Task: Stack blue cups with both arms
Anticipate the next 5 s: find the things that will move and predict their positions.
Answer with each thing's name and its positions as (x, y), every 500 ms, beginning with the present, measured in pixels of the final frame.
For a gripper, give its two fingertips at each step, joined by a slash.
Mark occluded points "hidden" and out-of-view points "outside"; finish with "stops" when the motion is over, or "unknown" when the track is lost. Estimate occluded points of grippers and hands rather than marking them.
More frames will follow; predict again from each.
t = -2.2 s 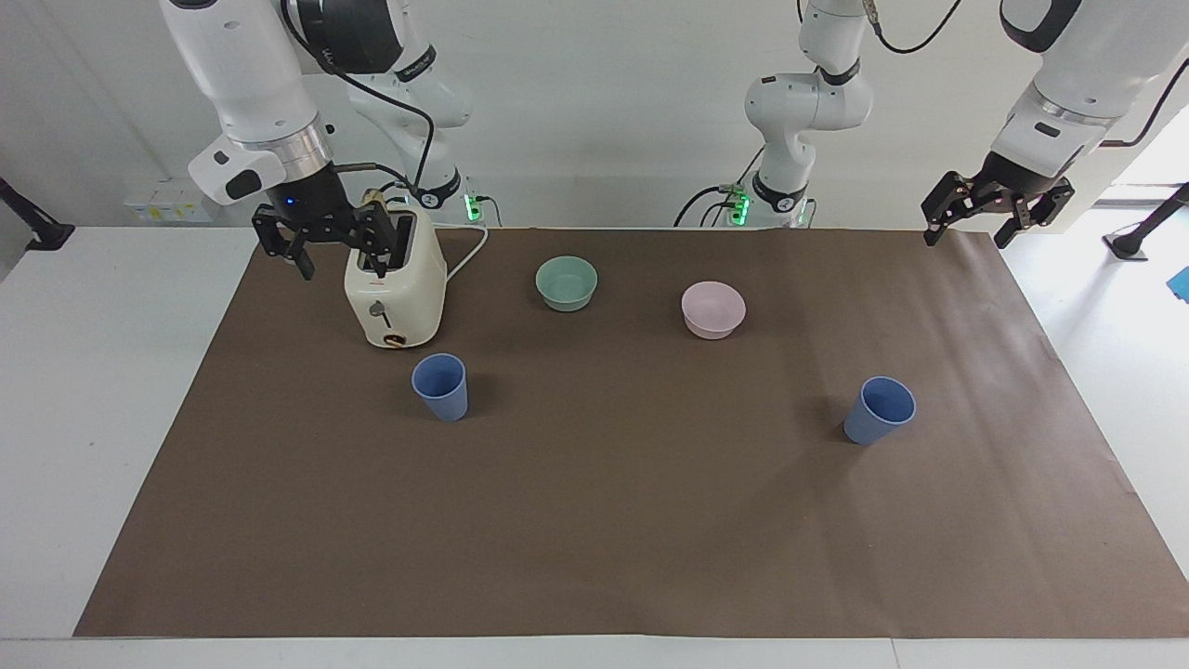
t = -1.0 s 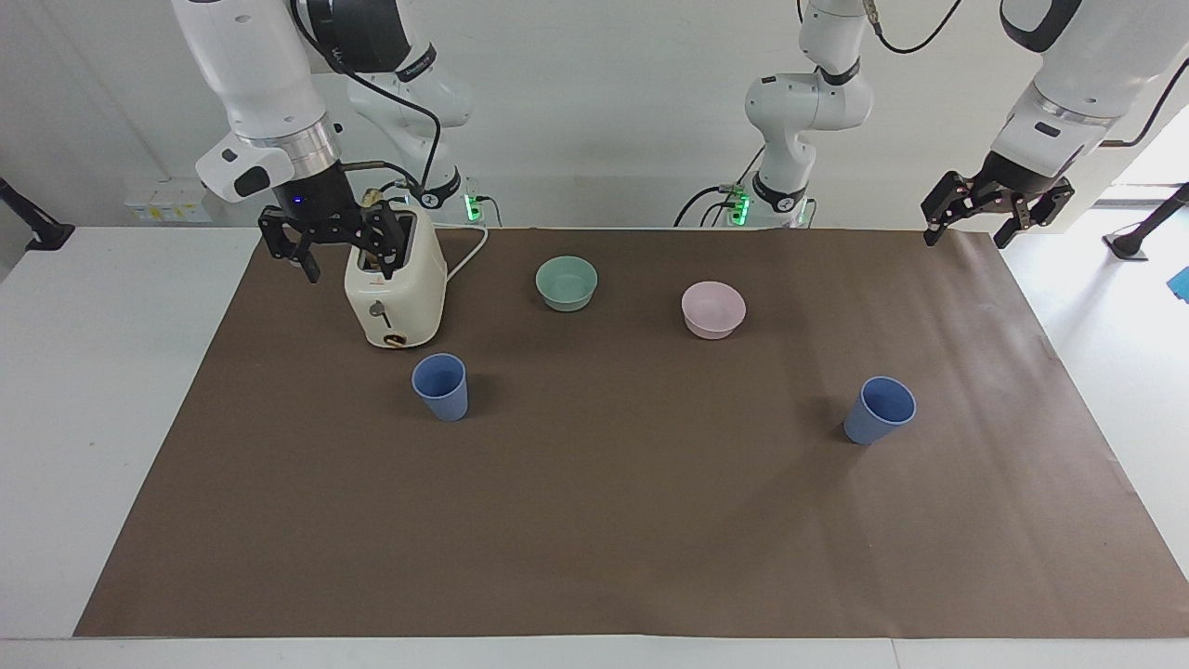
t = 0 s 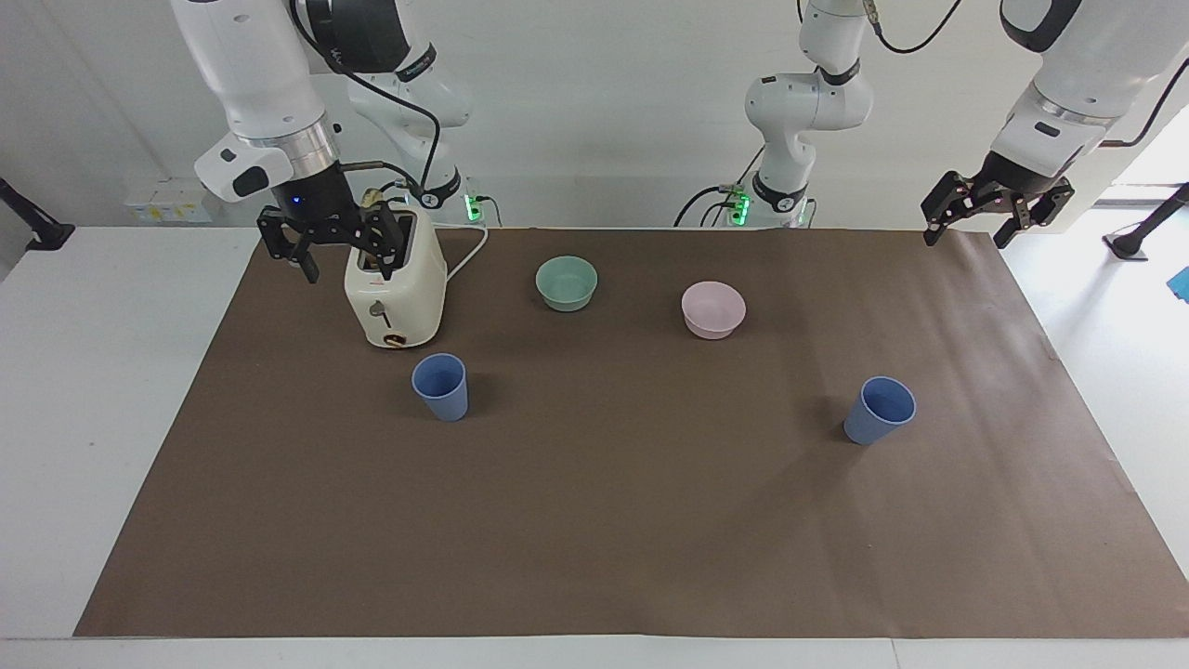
robot's left gripper: (934, 241)/(999, 242) (934, 241)/(999, 242) (934, 241)/(999, 242) (933, 241)/(999, 242) (933, 241)/(998, 243) (933, 241)/(999, 243) (940, 246)/(1007, 248) (944, 279)/(1012, 281) (953, 333)/(1020, 336) (932, 377)/(990, 379) (907, 402)/(956, 402)

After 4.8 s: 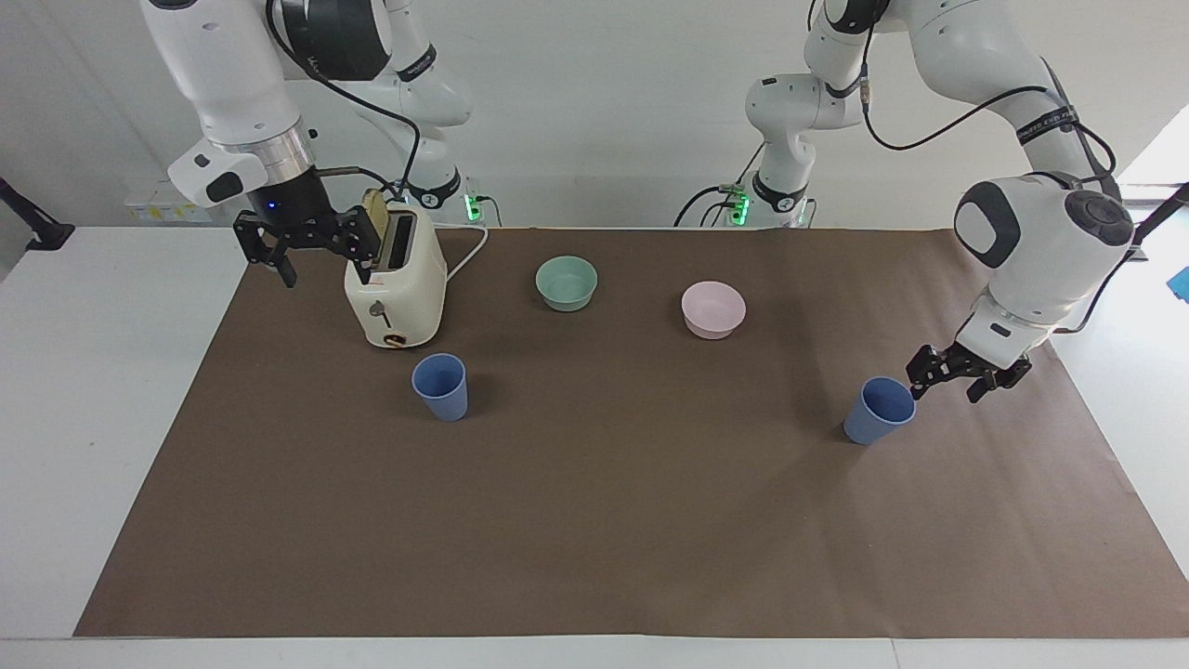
blue cup: (879, 411) (879, 411) (879, 411) (879, 408) (882, 404) (818, 395) (692, 383) (653, 380) stops
robot's left gripper: (921, 394)/(975, 396) (898, 406)/(940, 406) (897, 409)/(919, 409) (902, 409)/(904, 409) (900, 399)/(903, 399) (793, 394)/(796, 394) (699, 386)/(702, 386) (670, 380)/(672, 380) (653, 375)/(692, 374) (706, 346)/(760, 345) (835, 297)/(894, 300)
robot's right gripper: (295, 283)/(364, 280) (295, 283)/(364, 280) (295, 283)/(364, 280) (295, 283)/(364, 280) (288, 282)/(356, 281) (285, 282)/(353, 281) (285, 283)/(353, 281) (283, 284)/(350, 284) (289, 292)/(356, 291) (336, 344)/(397, 340) (371, 373)/(426, 368)

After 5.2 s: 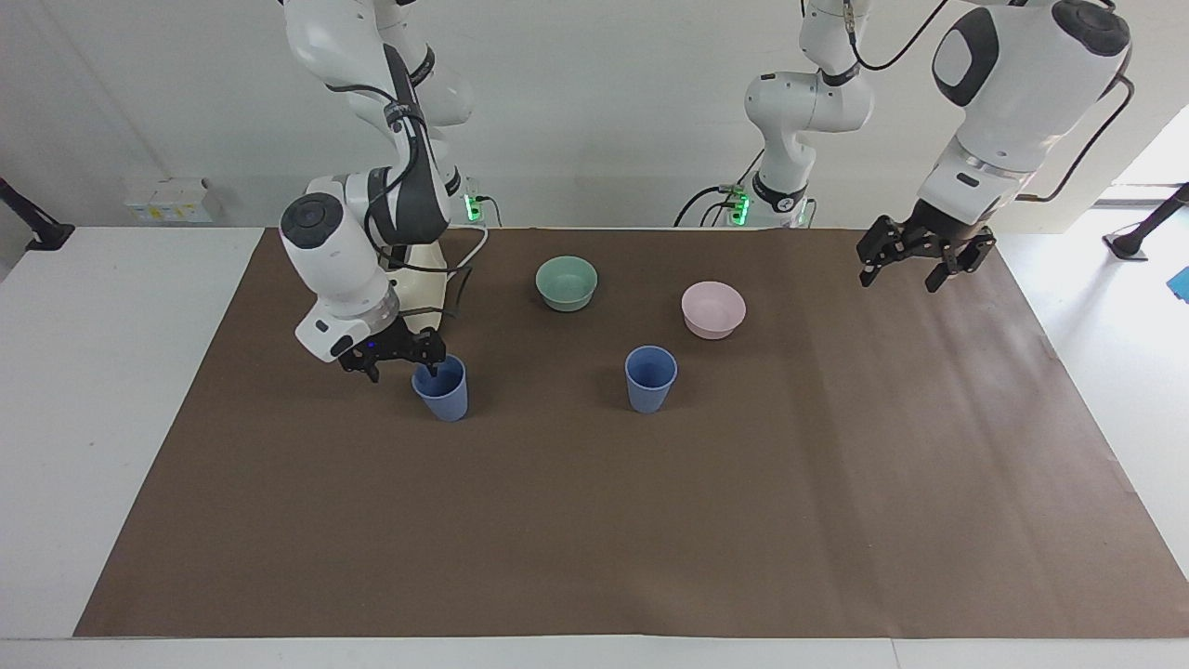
blue cup: (440, 387) (441, 387) (452, 388) (478, 384) (562, 360) (650, 335) (657, 341) (655, 349) (653, 355) (652, 365) (650, 372)
robot's left gripper: (867, 284)/(928, 288) (919, 263)/(983, 266) stops
robot's right gripper: (377, 378)/(431, 373) (399, 386)/(431, 382) (431, 389)/(433, 388) (491, 371)/(494, 371) (574, 345)/(577, 344) (632, 322)/(634, 322) (628, 335)/(631, 335) (626, 345)/(629, 345) (628, 355)/(630, 355) (614, 358)/(649, 356) (574, 361)/(632, 361)

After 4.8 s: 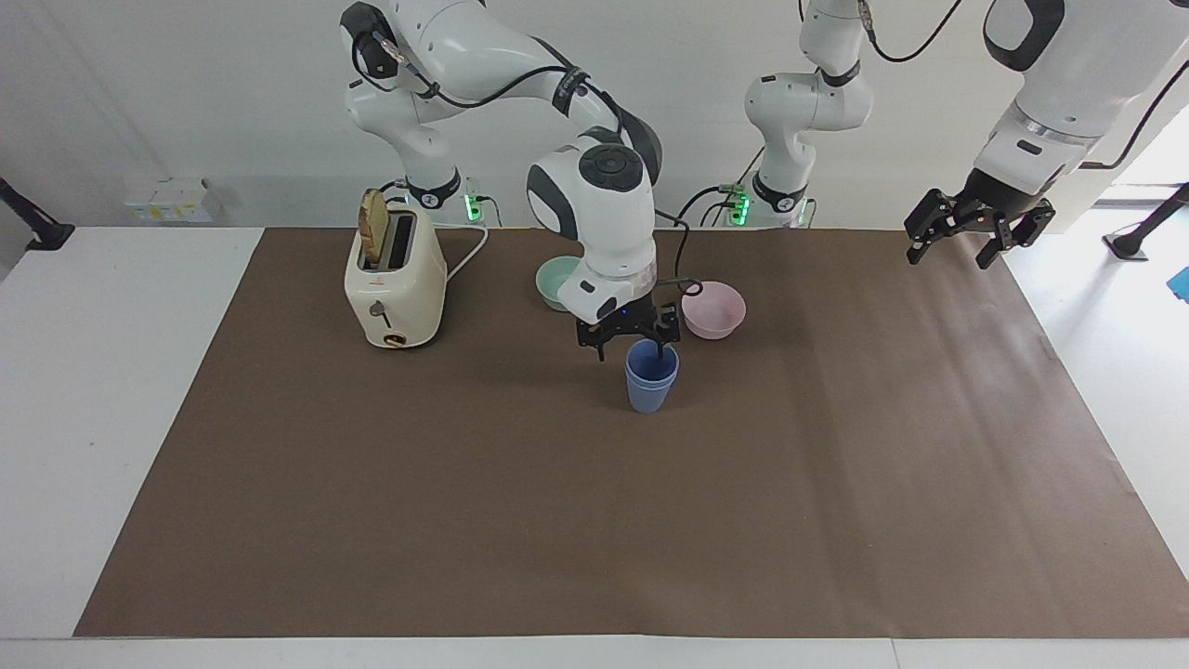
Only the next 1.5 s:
robot's right gripper: (601, 358)/(656, 356) (532, 355)/(593, 354) (472, 336)/(538, 336) (417, 335)/(485, 338)

